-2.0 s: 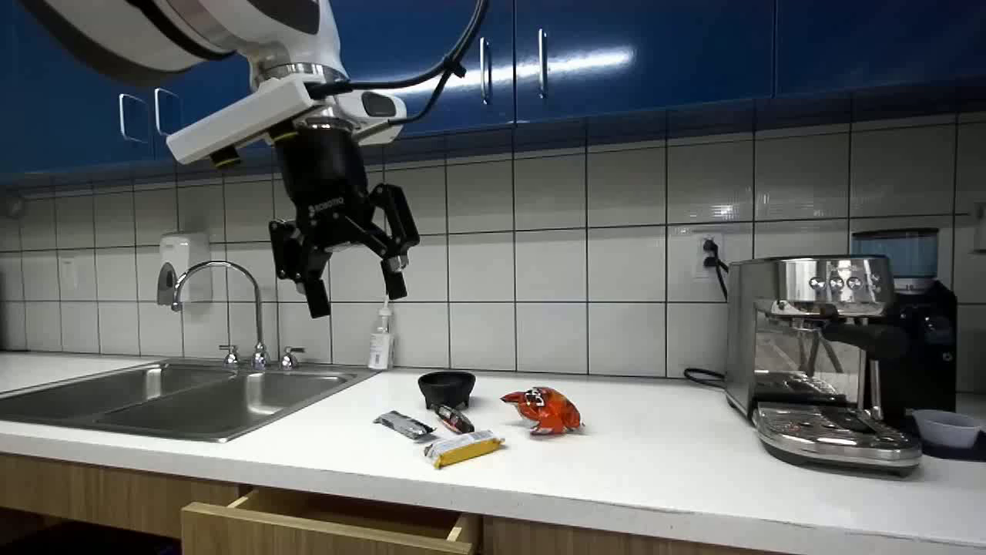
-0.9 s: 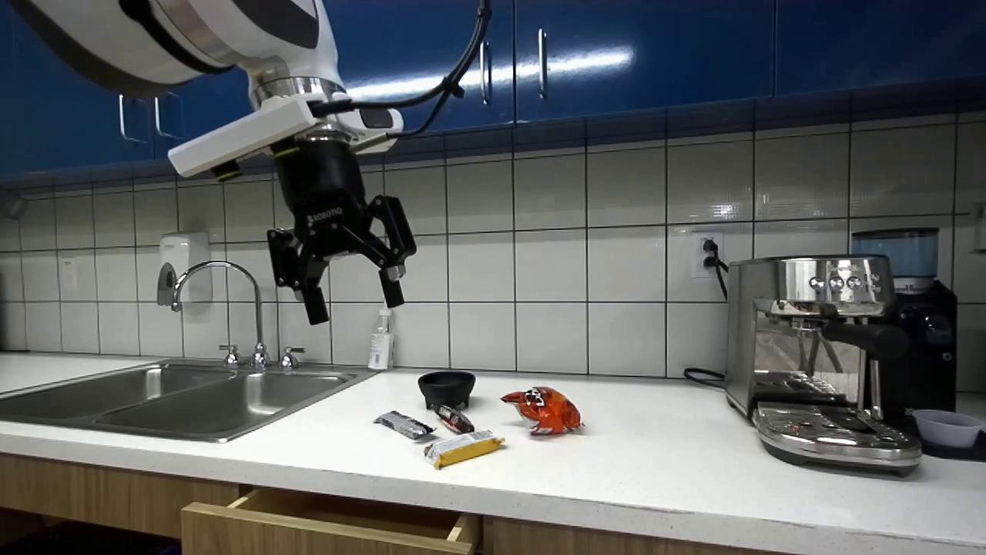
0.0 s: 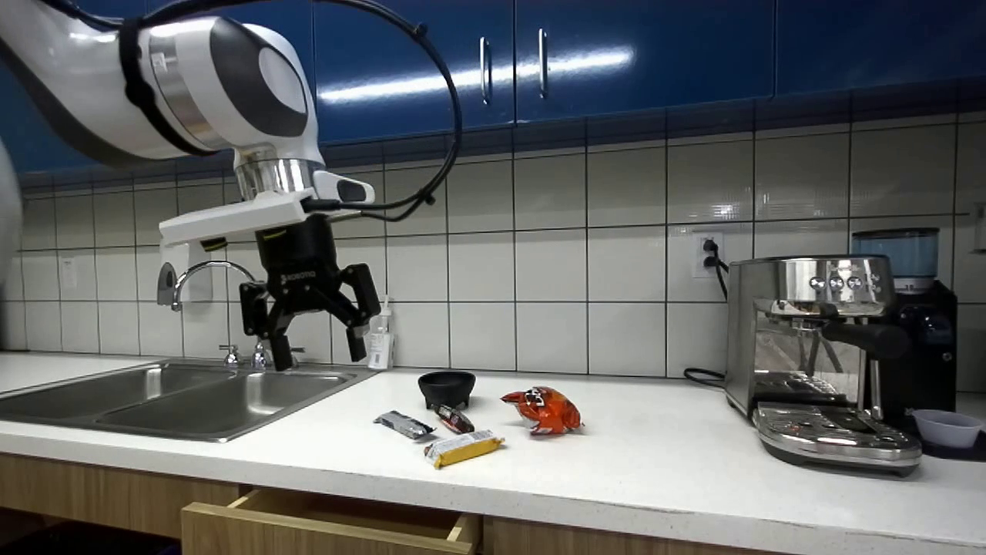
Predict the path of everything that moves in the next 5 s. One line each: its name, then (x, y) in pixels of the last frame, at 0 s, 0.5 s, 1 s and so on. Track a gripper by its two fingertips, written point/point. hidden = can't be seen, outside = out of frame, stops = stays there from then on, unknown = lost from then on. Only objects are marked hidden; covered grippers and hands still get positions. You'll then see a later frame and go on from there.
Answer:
gripper: (359, 359)/(288, 369) (315, 391)/(245, 398) (288, 413)/(223, 418) (284, 430)/(226, 433) (289, 455)/(234, 457) (299, 477)/(248, 474) (308, 493)/(256, 489) (310, 509)/(256, 506) (315, 512)/(263, 508) (313, 519)/(261, 513) (295, 527)/(242, 520)

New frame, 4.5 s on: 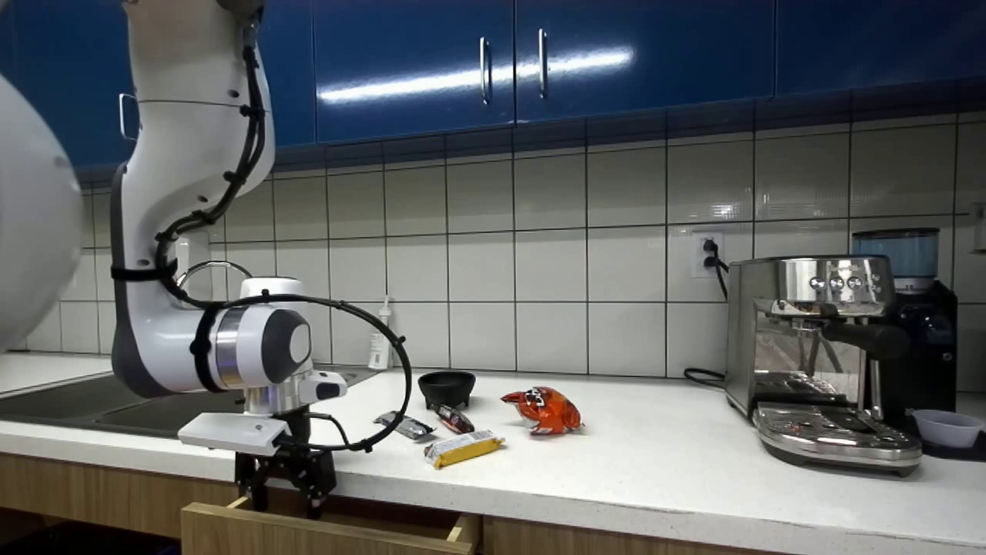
wooden drawer: (336, 527) (330, 530) (325, 533) (320, 538) stops
gripper: (313, 519)/(261, 513) (294, 528)/(241, 521) (277, 544)/(220, 537) outside outside outside (248, 501)/(193, 493) (289, 451)/(243, 443) (338, 418)/(300, 411) (369, 416)/(339, 408) (406, 424)/(379, 415)

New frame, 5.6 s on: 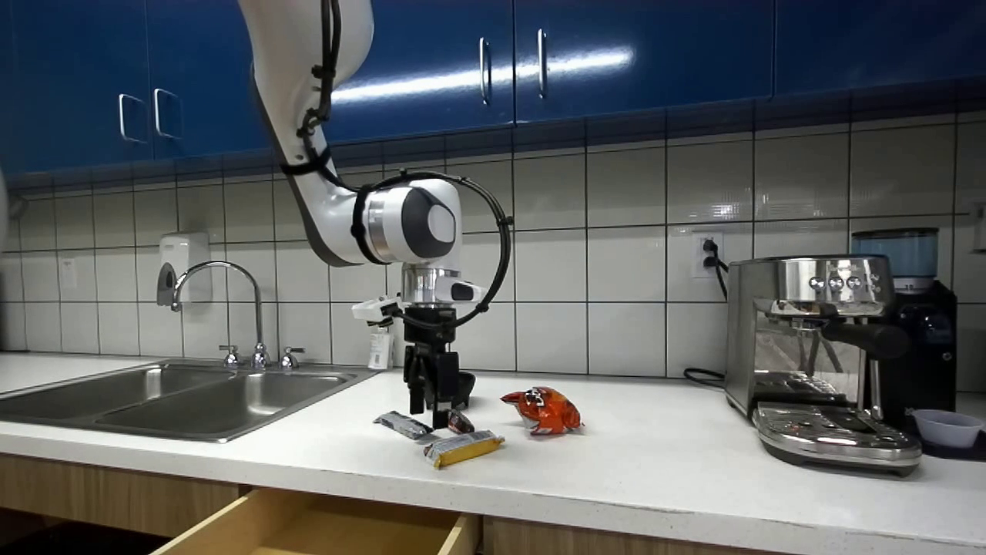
yellow and silver snack bar: (464, 449) (464, 449) (464, 449) (464, 449) (463, 449) (461, 448) (457, 446) (440, 444) (408, 471) (372, 505) (350, 537)
gripper: (442, 428)/(417, 415) (454, 440)/(428, 424) (467, 449)/(438, 431) (475, 447)/(443, 430) (478, 449)/(445, 433) (473, 451)/(451, 440) (470, 449)/(454, 442) (456, 446)/(439, 439) (421, 459)/(403, 451) (391, 504)/(370, 494) (372, 547)/(349, 535)

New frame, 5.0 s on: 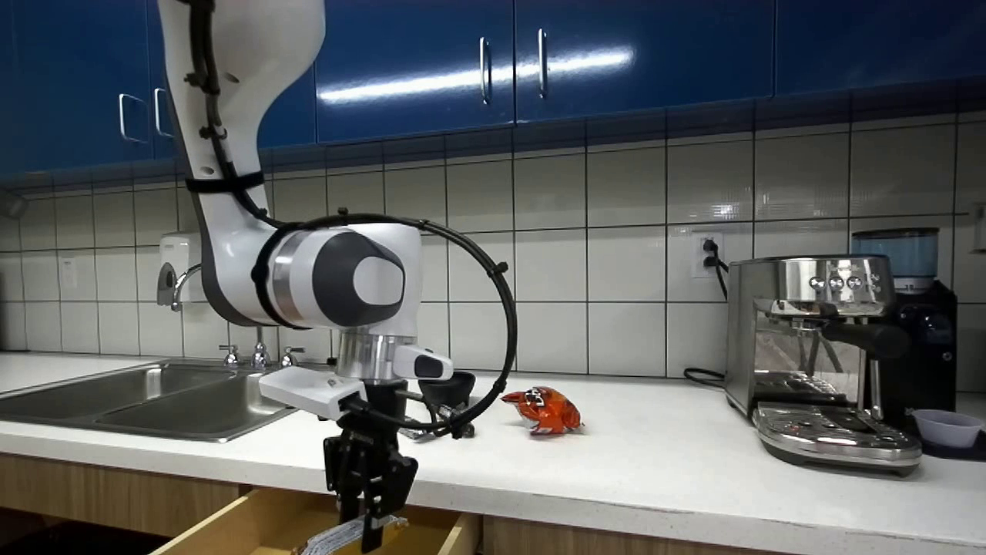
yellow and silver snack bar: (350, 537) (360, 546) (374, 553) hidden hidden hidden hidden hidden hidden hidden hidden
gripper: (372, 547)/(349, 535) outside/(355, 547) outside outside (411, 545)/(357, 527) (410, 497)/(357, 483) (418, 467)/(363, 457) (447, 423)/(388, 422) (467, 409)/(409, 414) (485, 400)/(432, 410) (492, 396)/(445, 408)

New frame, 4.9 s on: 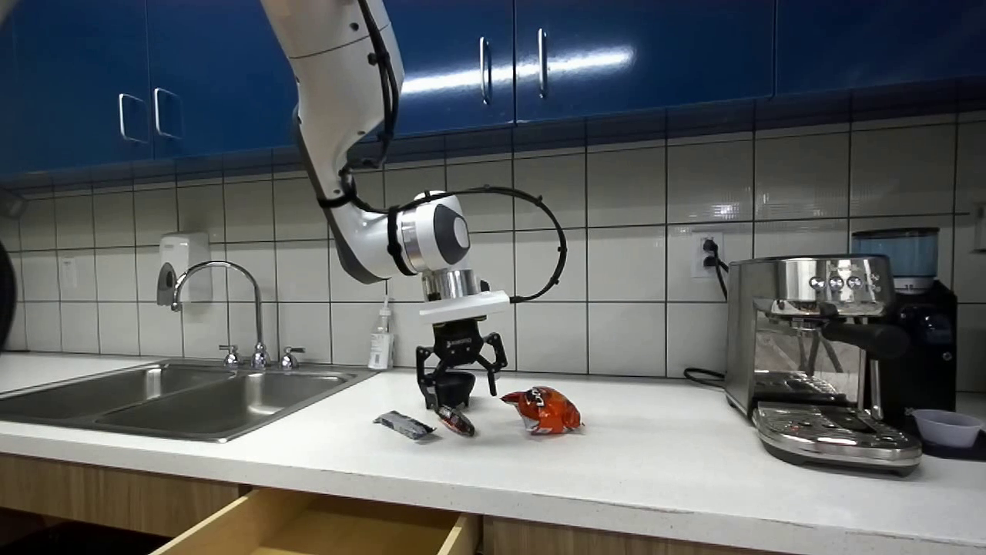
dark brown and red snack bar: (454, 419) (454, 419) (459, 419) (464, 418) (468, 418) (472, 416) (476, 408) (470, 409) (456, 425) (436, 440) (408, 463)
gripper: (492, 396)/(443, 408) (488, 401)/(443, 415) (486, 410)/(443, 423) (483, 413)/(449, 424) (472, 419)/(463, 422) (473, 419)/(466, 421) (479, 409)/(473, 411) (472, 409)/(465, 411) (459, 426)/(451, 428) (441, 447)/(432, 448) (412, 461)/(402, 464)

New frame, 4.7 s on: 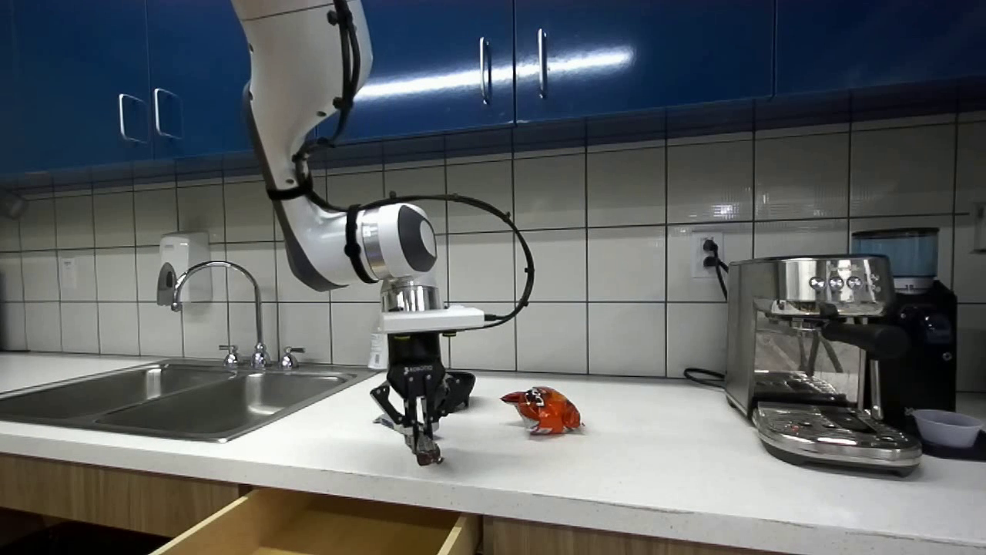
dark brown and red snack bar: (425, 447) (392, 476) (377, 501) (363, 525) (360, 543) hidden hidden hidden hidden hidden hidden
gripper: (429, 452)/(419, 454) (397, 477)/(387, 479) (375, 512)/(363, 515) (370, 521)/(358, 524) (368, 535)/(357, 539) (386, 535)/(354, 545) (406, 513)/(337, 534) (412, 486)/(344, 507) (423, 448)/(363, 468) (423, 417)/(370, 437) (408, 391)/(361, 411)

